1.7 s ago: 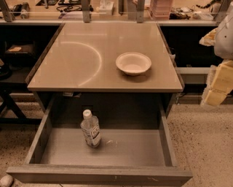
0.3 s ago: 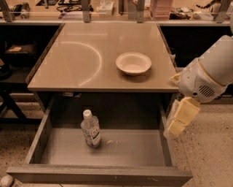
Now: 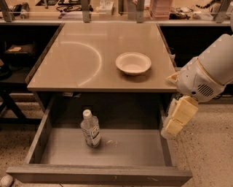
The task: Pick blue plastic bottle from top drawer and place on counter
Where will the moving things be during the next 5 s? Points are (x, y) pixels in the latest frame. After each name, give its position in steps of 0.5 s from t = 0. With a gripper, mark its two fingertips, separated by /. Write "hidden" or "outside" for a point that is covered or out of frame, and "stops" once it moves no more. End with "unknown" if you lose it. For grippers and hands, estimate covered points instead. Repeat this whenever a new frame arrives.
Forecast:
robot gripper with yellow fingers: (165, 137)/(167, 79) (157, 139)/(162, 83) (142, 142)/(152, 87) (130, 144)/(144, 91) (121, 146)/(139, 93) (108, 146)/(132, 95) (100, 146)/(126, 96) (92, 148)/(119, 100) (87, 149)/(113, 102) (83, 149)/(109, 103) (81, 148)/(107, 104)

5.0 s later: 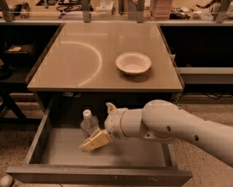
clear plastic bottle with blue label: (91, 130) (91, 130) (91, 130) (91, 130) (91, 130) (91, 129) (91, 129) (91, 128) (89, 120) (87, 108) (84, 91)
robot gripper with yellow fingers: (81, 148)/(107, 104) (80, 146)/(105, 102) (79, 143)/(103, 100) (79, 140)/(101, 99) (78, 136)/(96, 101) (79, 130)/(92, 105) (80, 124)/(87, 110) (78, 123)/(86, 109) (75, 115)/(82, 99) (71, 102)/(79, 85) (67, 83)/(76, 66)

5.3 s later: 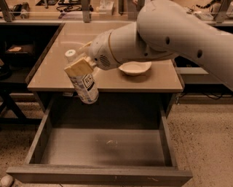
clear plastic bottle with blue label: (82, 79) (83, 64) (82, 53) (80, 47) (78, 45) (80, 48) (82, 50) (82, 51) (82, 51) (82, 51) (87, 59)
robot gripper with yellow fingers: (66, 70)/(75, 52) (66, 55)/(75, 38) (66, 43)/(75, 27) (68, 36)/(76, 23) (68, 34)/(76, 22) (70, 35)/(78, 24) (72, 37)/(80, 26) (74, 38)/(81, 26) (73, 38)/(80, 27) (72, 39)/(81, 26) (73, 43)/(86, 24)

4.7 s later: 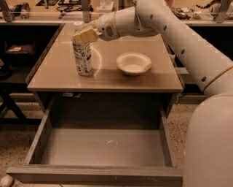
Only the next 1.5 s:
clear plastic bottle with blue label: (82, 50) (90, 63) (92, 68) (92, 68)
robot gripper with yellow fingers: (72, 39)/(82, 26) (73, 45)/(88, 23) (79, 39)/(94, 15) (84, 31)/(98, 8)

